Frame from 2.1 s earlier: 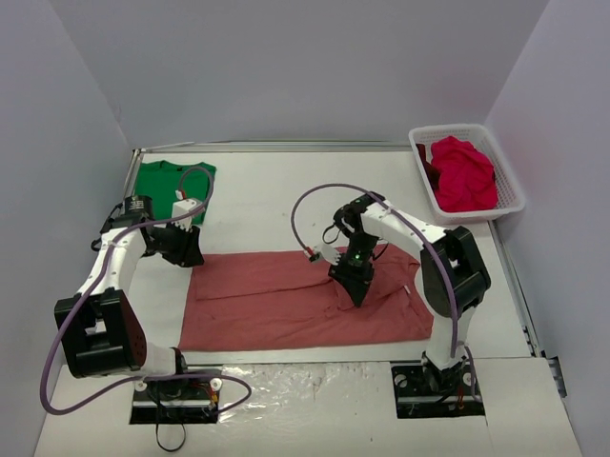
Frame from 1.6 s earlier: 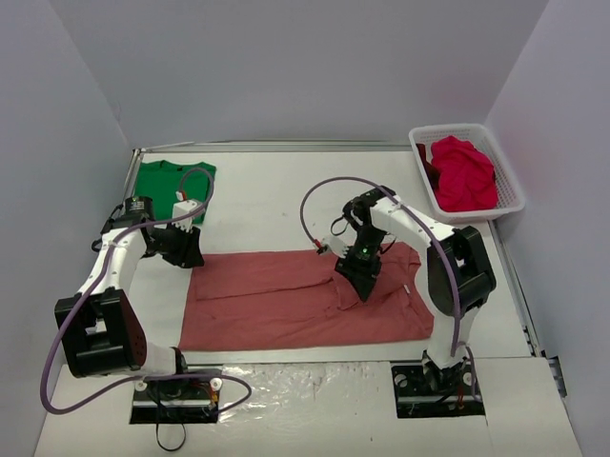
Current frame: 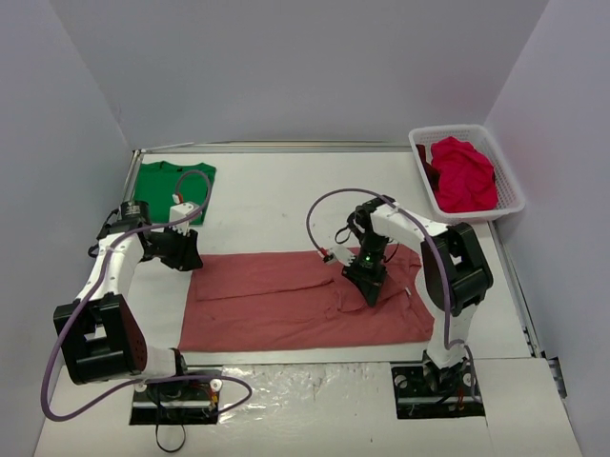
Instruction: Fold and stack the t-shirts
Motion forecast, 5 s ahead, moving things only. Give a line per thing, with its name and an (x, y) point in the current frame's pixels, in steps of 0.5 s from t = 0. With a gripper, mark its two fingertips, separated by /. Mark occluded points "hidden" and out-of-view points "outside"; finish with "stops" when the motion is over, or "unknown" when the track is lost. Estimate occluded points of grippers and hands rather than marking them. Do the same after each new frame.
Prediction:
salmon-red t-shirt: (305, 299) (305, 299) (305, 299) (305, 299) (305, 299) (305, 299) (305, 299) (305, 299) (303, 297) (297, 275) (295, 272)
robot's left gripper: (195, 261)/(202, 264) (196, 261)/(203, 265) (196, 262)/(203, 265) (196, 263)/(203, 267) (196, 263)/(203, 267) (196, 262)/(203, 266) (195, 262)/(203, 266) (220, 278)/(221, 279) (221, 278)/(222, 278) (217, 255)/(218, 256) (215, 252)/(216, 252)
robot's right gripper: (371, 306)/(371, 305) (366, 291)/(367, 290) (359, 288)/(360, 287) (365, 299)/(365, 298) (372, 301)/(372, 300) (377, 303)/(378, 302) (361, 285)/(362, 283) (368, 285)/(369, 284) (368, 284)/(368, 283) (357, 259)/(358, 258) (358, 260)/(359, 259)

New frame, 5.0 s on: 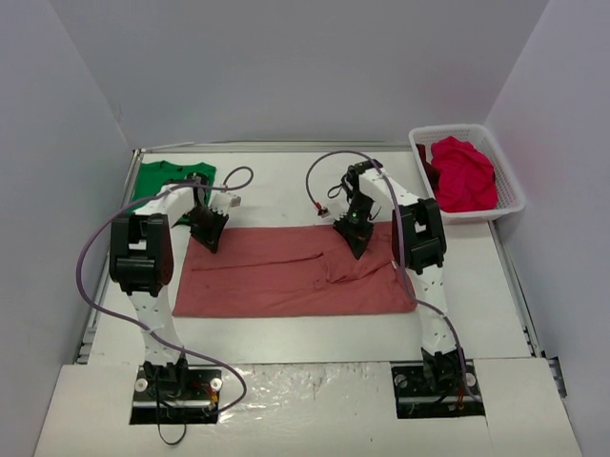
robot's left gripper: (215, 252)/(216, 252) (215, 252)/(216, 252) (216, 252)/(218, 252) (217, 252)/(218, 253) (217, 252)/(218, 253) (217, 252)/(219, 253) (217, 252)/(219, 253) (219, 252)/(220, 253) (219, 229)/(220, 229) (220, 253)/(221, 254) (213, 261)/(214, 262)
robot's right gripper: (357, 259)/(358, 258) (375, 280)/(375, 279) (389, 288)/(391, 286) (378, 257)/(382, 252) (374, 261)/(378, 257) (375, 263)/(376, 262) (383, 268)/(384, 266) (391, 301)/(394, 297) (388, 296)/(389, 295) (387, 304)/(388, 303) (383, 277)/(384, 276)

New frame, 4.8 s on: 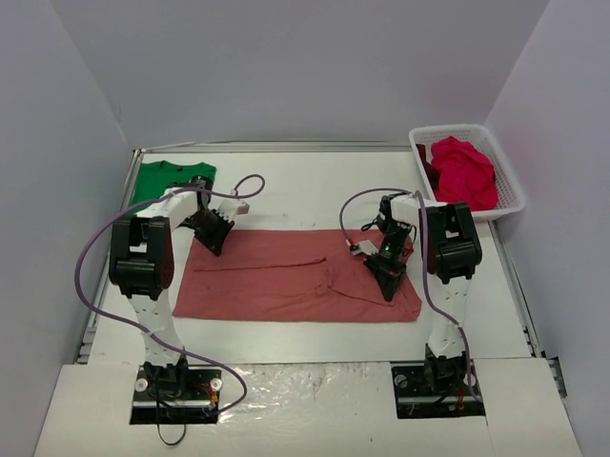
salmon-red t-shirt: (296, 276) (291, 259) (304, 256) (310, 254) (310, 254) (310, 254) (311, 253) (317, 239) (322, 228) stops
robot's left gripper: (218, 255)/(219, 256) (222, 277)/(223, 279) (271, 301)/(272, 303) (294, 310)/(294, 312) (317, 293)/(318, 294) (247, 206)/(249, 207) (242, 209)/(243, 210) (240, 208)/(242, 209) (240, 211)/(243, 213) (204, 204)/(216, 214) (183, 270)/(196, 279)
robot's right gripper: (386, 300)/(388, 299) (368, 232)/(370, 232) (346, 189)/(348, 188) (339, 179)/(341, 178) (339, 181)/(340, 180) (343, 204)/(344, 203) (343, 256)/(344, 255) (347, 232)/(348, 231) (350, 215)/(352, 214) (378, 242)/(404, 219) (405, 251)/(438, 234)

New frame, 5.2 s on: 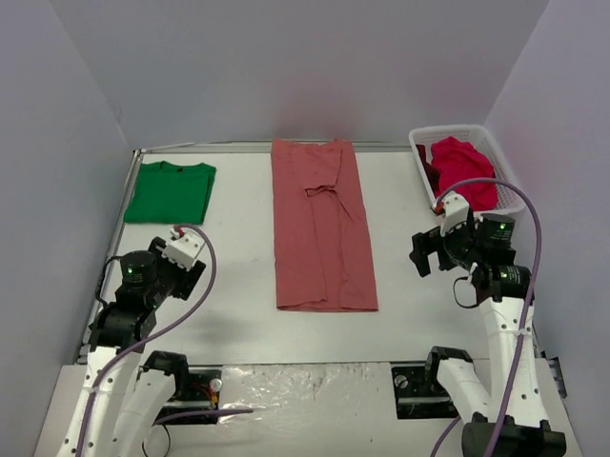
robot's left gripper: (170, 258)/(193, 271) (169, 262)/(192, 275) (169, 262)/(192, 275) (169, 263)/(192, 276) (169, 263)/(192, 276) (168, 264)/(192, 277) (172, 265)/(195, 280) (176, 268)/(199, 285) (191, 261)/(209, 283) (249, 281)/(251, 307) (281, 291)/(280, 314)
robot's right gripper: (410, 254)/(443, 236) (410, 253)/(442, 236) (410, 254)/(441, 236) (409, 255)/(440, 238) (409, 255)/(439, 238) (409, 255)/(439, 238) (410, 254)/(441, 240) (420, 244)/(457, 235) (414, 244)/(448, 230) (409, 239)/(440, 225) (407, 243)/(439, 232)

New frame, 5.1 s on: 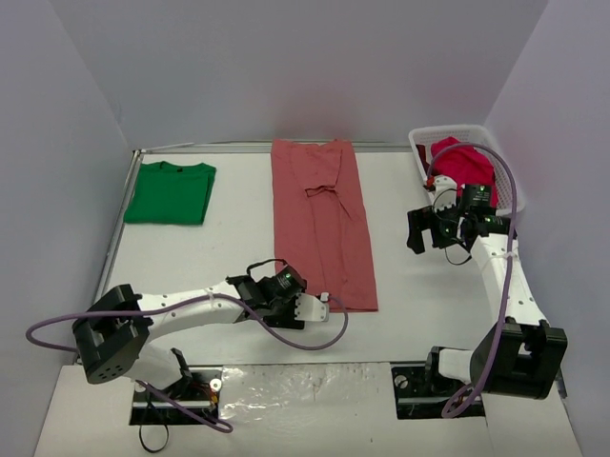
robot's left gripper: (282, 291)/(280, 314) (283, 294)/(282, 313) (284, 303)/(284, 305) (282, 283)/(282, 285) (282, 284)/(283, 286) (282, 283)/(283, 284) (280, 283)/(281, 284) (279, 283)/(280, 284) (279, 283)/(279, 284) (274, 286)/(274, 288) (270, 291)/(270, 293)
robot's right gripper: (408, 243)/(439, 232) (409, 243)/(441, 233) (410, 243)/(442, 233) (406, 243)/(435, 224) (373, 280)/(381, 250) (369, 305)/(370, 280) (361, 312)/(360, 292) (360, 313)/(359, 297) (360, 305)/(360, 302) (361, 295)/(361, 293) (367, 301)/(367, 298)

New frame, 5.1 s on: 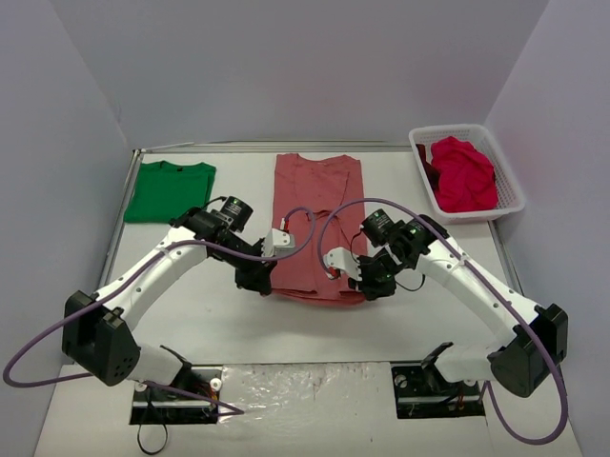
salmon-red t-shirt: (318, 230) (319, 224) (319, 221) stops
robot's left gripper: (270, 292)/(270, 294) (272, 270)/(273, 272) (275, 249)/(275, 250) (274, 230)/(275, 232) (274, 217)/(274, 219) (278, 216)/(278, 218) (277, 207)/(282, 216) (263, 198)/(271, 213) (261, 259)/(265, 277) (266, 262)/(269, 279) (270, 265)/(271, 271)
robot's right gripper: (367, 299)/(367, 296) (369, 283)/(369, 280) (365, 260)/(365, 258) (363, 237)/(363, 235) (358, 222)/(358, 220) (359, 221)/(359, 219) (353, 216)/(358, 201) (358, 201)/(368, 181) (363, 254)/(372, 233) (363, 261)/(372, 241) (363, 262)/(372, 242)

